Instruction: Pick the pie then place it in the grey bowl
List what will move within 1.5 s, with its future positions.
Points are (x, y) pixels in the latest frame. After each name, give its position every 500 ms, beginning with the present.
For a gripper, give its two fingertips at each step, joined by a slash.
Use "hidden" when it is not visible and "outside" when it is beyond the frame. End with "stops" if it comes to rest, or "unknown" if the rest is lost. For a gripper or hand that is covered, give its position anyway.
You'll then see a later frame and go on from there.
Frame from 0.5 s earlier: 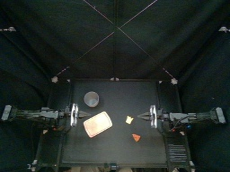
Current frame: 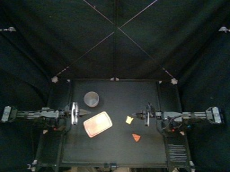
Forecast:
right gripper: (132, 115)/(132, 115) (134, 119)/(135, 123) (136, 131)/(139, 135) (138, 137)/(142, 141)

